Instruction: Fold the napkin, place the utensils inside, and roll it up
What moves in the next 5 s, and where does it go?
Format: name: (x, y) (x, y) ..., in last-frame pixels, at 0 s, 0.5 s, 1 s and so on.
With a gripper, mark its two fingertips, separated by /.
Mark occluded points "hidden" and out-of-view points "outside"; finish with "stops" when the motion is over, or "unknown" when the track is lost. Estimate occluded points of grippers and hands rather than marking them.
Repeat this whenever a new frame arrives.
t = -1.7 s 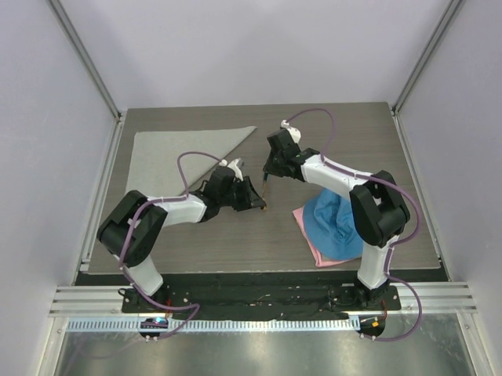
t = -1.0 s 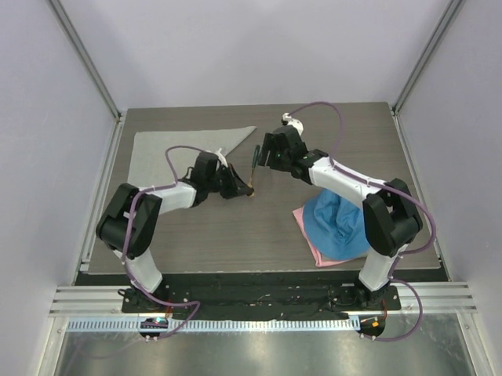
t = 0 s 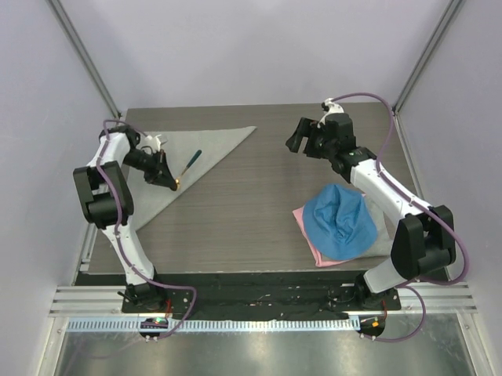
gold spoon with green handle: (187, 168) (181, 173) (178, 176) stops
robot's left gripper: (177, 186)/(177, 186) (171, 190)/(171, 190) (170, 190)/(170, 190) (168, 193)/(171, 191) (160, 188)/(171, 183) (148, 170)/(168, 166) (145, 157)/(172, 151) stops
robot's right gripper: (288, 143)/(309, 147) (289, 146)/(309, 150) (289, 147)/(310, 151) (289, 148)/(310, 152) (289, 150)/(310, 154) (283, 153)/(302, 157) (253, 135)/(267, 140) (248, 131)/(255, 136) (250, 128)/(255, 132) stops

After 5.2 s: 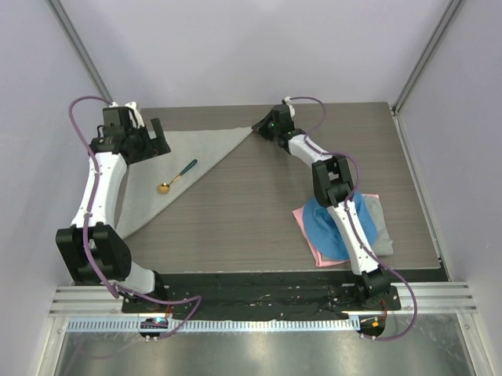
grey cloth napkin: (171, 168) (192, 161) (212, 154) (224, 152) (221, 153) (217, 154) stops
gold spoon with green handle: (178, 176) (199, 170) (219, 164) (234, 161) (234, 161) (234, 161) hidden hidden (234, 161) stops
robot's left gripper: (144, 157)/(170, 149) (144, 157)/(170, 148) (149, 157)/(174, 148) (154, 165)/(177, 154) (141, 176)/(164, 161) (144, 184)/(166, 168) (153, 203)/(172, 185) (157, 208)/(173, 190) (156, 209)/(167, 194) (153, 205)/(158, 195) (153, 205)/(157, 198)
robot's right gripper: (252, 129)/(253, 130) (263, 130)/(263, 130) (307, 129)/(308, 129) (307, 123)/(307, 123) (237, 141)/(237, 141) (220, 156)/(220, 156) (213, 167)/(213, 167) (203, 168)/(214, 167) (241, 140)/(250, 141) (251, 146)/(261, 147) (252, 150)/(262, 151)

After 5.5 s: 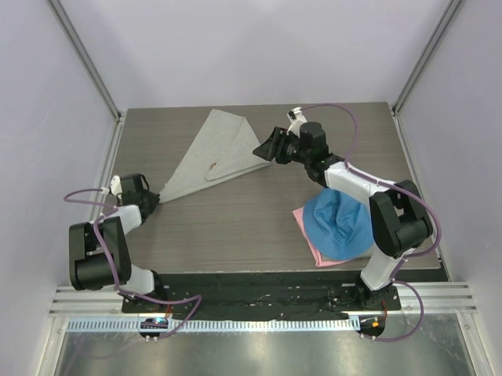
grey cloth napkin: (216, 155) (213, 157) (217, 154) (223, 151) stops
robot's left gripper: (155, 200)/(156, 199) (146, 195)/(146, 195) (166, 169)/(166, 169) (244, 143)/(244, 143) (252, 155)/(252, 155) (237, 161)/(254, 162) (202, 176)/(221, 170) (199, 185)/(213, 177) (201, 185)/(211, 178) stops
robot's right gripper: (254, 152)/(263, 153) (264, 148)/(274, 150) (267, 150)/(276, 152) (272, 152)/(281, 154) (273, 153)/(282, 155) (270, 157)/(279, 159) (261, 154)/(270, 156) (258, 155)/(264, 156) (260, 157)/(261, 157) (259, 165)/(259, 165) (261, 165)/(261, 165)

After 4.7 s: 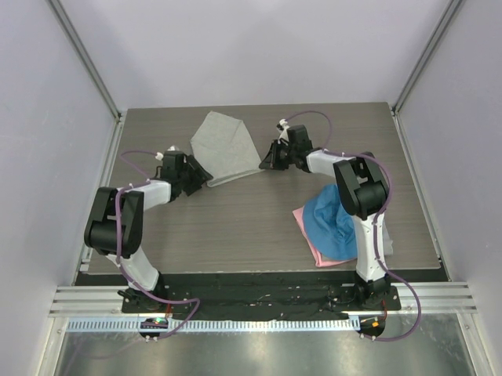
grey cloth napkin: (226, 150) (226, 150) (226, 150) (226, 150) (228, 152) (241, 162) (244, 164) stops
robot's left gripper: (200, 186)/(211, 176) (201, 185)/(209, 176) (203, 183)/(210, 176) (200, 186)/(209, 178) (194, 189)/(205, 179) (198, 193)/(207, 184) (209, 195)/(216, 188) (213, 192)/(217, 189) (217, 190)/(217, 190) (218, 191)/(218, 191) (216, 194)/(216, 194)
robot's right gripper: (260, 167)/(260, 167) (261, 165)/(261, 165) (255, 157)/(264, 157) (254, 163)/(262, 164) (258, 169)/(258, 169) (270, 190)/(270, 190) (272, 192)/(272, 192) (272, 192)/(272, 192) (266, 186)/(282, 187) (228, 195)/(245, 179) (220, 209)/(232, 190)

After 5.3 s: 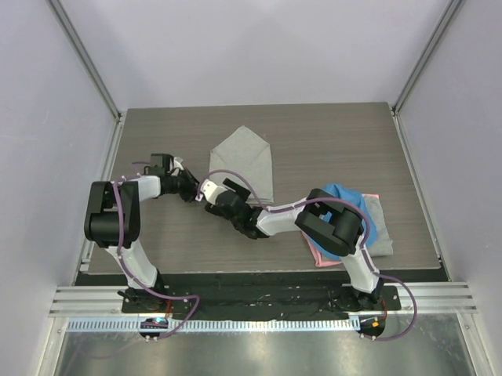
grey cloth napkin: (241, 168) (238, 168) (237, 168) (235, 169) (234, 176) stops
robot's left gripper: (213, 194)/(213, 194) (208, 193)/(208, 193) (203, 197)/(209, 187) (183, 188)/(195, 176) (184, 196)/(199, 186) (185, 203)/(200, 193) (194, 198)/(207, 186) (207, 194)/(207, 194) (193, 193)/(208, 182) (198, 210)/(212, 200) (212, 203)/(223, 193)
robot's right gripper: (224, 201)/(236, 185) (241, 199)/(250, 187) (244, 198)/(245, 196) (239, 199)/(240, 199) (233, 199)/(233, 198) (239, 205)/(239, 204) stops

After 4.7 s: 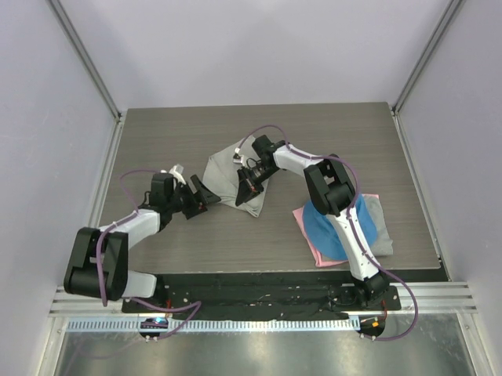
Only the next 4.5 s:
robot's left gripper: (206, 208)/(219, 198) (214, 197)/(224, 186) (212, 188)/(220, 177) (204, 183)/(215, 174) (194, 187)/(210, 181) (196, 182)/(211, 175) (200, 182)/(211, 175) (202, 181)/(207, 177) (206, 179)/(206, 179) (205, 181)/(205, 181)
robot's right gripper: (237, 205)/(237, 206) (237, 205)/(237, 206) (237, 205)/(237, 205) (237, 203)/(237, 203) (236, 201)/(236, 201) (236, 201)/(236, 201) (236, 201)/(236, 201) (236, 201)/(236, 201) (234, 193)/(242, 195) (242, 203)/(254, 191)

